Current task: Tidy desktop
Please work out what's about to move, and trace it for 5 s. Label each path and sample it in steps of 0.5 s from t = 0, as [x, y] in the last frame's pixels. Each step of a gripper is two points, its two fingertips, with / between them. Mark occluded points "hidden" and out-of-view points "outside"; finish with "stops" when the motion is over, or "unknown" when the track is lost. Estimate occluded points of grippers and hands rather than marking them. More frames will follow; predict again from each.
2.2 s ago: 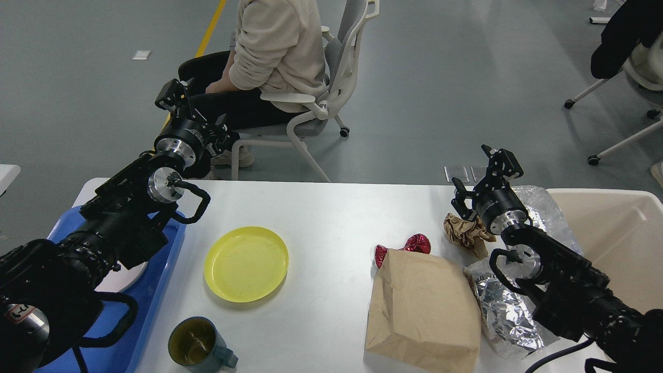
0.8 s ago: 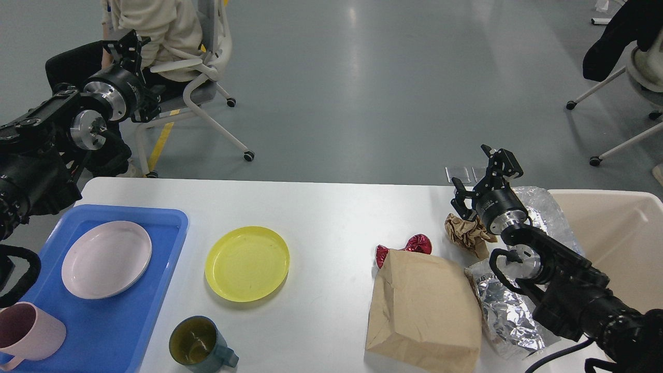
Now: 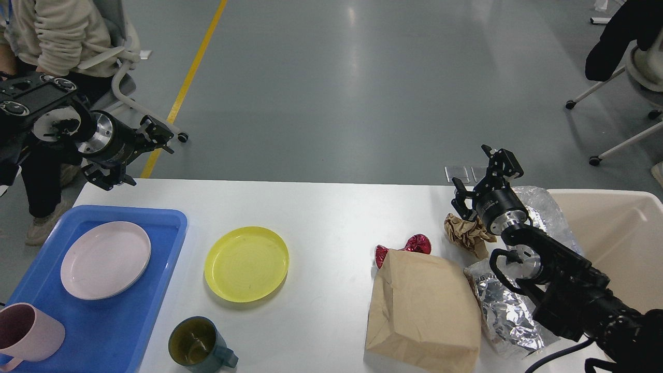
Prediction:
robot's left gripper: [168, 147]/[137, 177] [151, 193]/[102, 208] [160, 208]/[108, 215] [213, 217]/[165, 219] [214, 270]/[165, 264] [230, 312]/[183, 300] [233, 346]/[186, 333] [231, 359]/[184, 347] [235, 348]/[189, 338] [239, 342]/[195, 335] [228, 346]/[216, 345]

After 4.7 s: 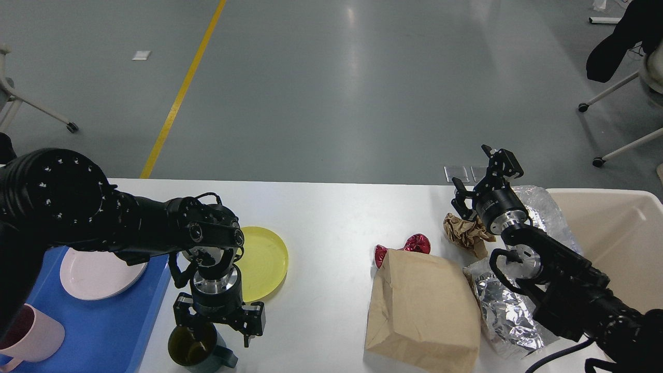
dark teal mug: [199, 345] [197, 346] [188, 345] [145, 328] [102, 310] [80, 326] [87, 340] [87, 347] stops
robot's left gripper: [238, 343]/[205, 339] [220, 347]/[216, 347] [211, 355]/[211, 355] [189, 316]/[189, 316] [138, 301]/[138, 301] [102, 322]/[102, 322] [108, 333]/[107, 333] [109, 344]/[107, 344] [121, 343]/[92, 345] [140, 310]/[88, 314] [184, 226]/[136, 218]

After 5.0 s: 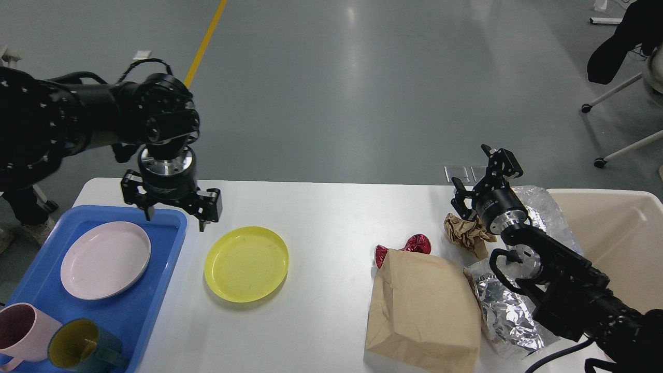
yellow plate: [246, 264] [246, 264] [246, 264] [246, 264] [246, 264] [246, 264] [246, 264] [244, 264] [229, 279] [226, 292] [228, 288]
robot's left gripper: [186, 225]/[138, 217] [258, 248]/[219, 230] [294, 261]/[256, 253] [290, 273]/[253, 271] [302, 274]/[266, 265] [292, 279]/[260, 263] [288, 281]/[261, 266] [274, 281]/[270, 278] [264, 288]/[264, 288] [264, 295]/[264, 295] [273, 252]/[273, 252]

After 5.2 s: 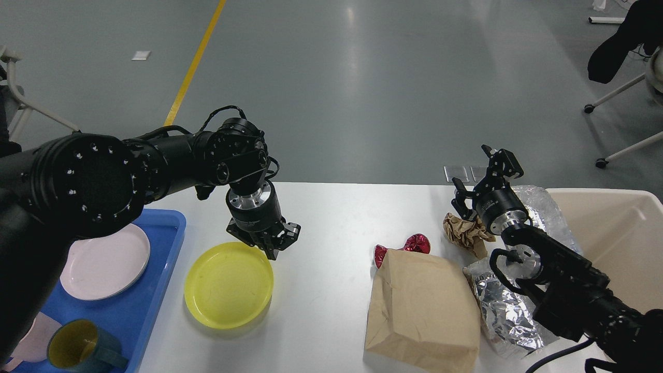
yellow plate: [229, 286] [227, 289] [228, 289] [228, 289] [228, 289] [228, 289] [228, 289] [228, 289] [228, 289] [228, 290] [222, 308]
robot's left gripper: [272, 253]/[272, 253] [288, 251]/[247, 244] [269, 214]/[224, 201] [230, 174]/[180, 161] [244, 246]/[199, 236] [267, 249]/[227, 247] [289, 275]/[251, 276] [285, 290]/[247, 288] [280, 294]/[256, 292] [269, 301]/[264, 301] [264, 306]/[264, 306]

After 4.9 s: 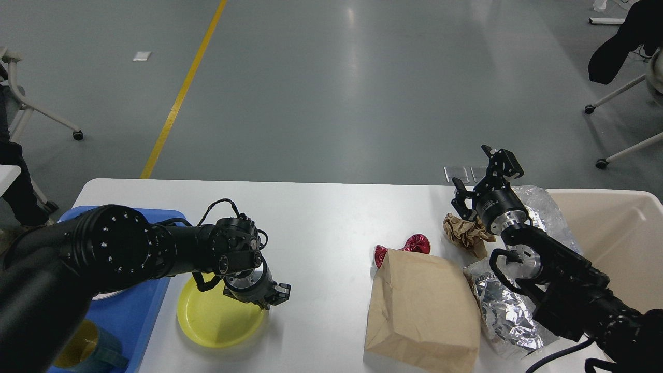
yellow plate: [223, 307] [220, 319] [221, 315] [231, 258] [158, 228] [93, 221] [90, 246] [94, 254] [98, 262] stops
robot's left gripper: [264, 305]/[264, 305] [263, 318]/[263, 318] [261, 295]/[261, 295] [270, 239]/[270, 239] [196, 205]/[196, 205] [130, 200]/[130, 200] [127, 234]/[127, 234] [128, 227]/[128, 227] [138, 242]/[130, 244] [151, 232]/[108, 239] [208, 153]/[170, 168]

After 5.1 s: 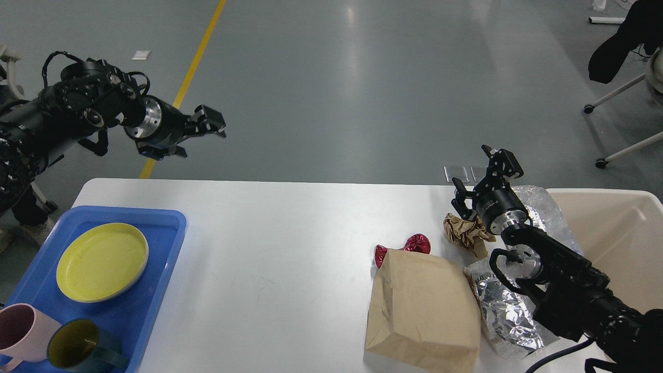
robot's left gripper: [222, 132]/[186, 150] outside/[227, 23] outside/[214, 7] outside/[238, 44] [230, 45]/[258, 84] [240, 114]/[266, 147] [227, 151]/[253, 180] [185, 135]/[223, 155] stops

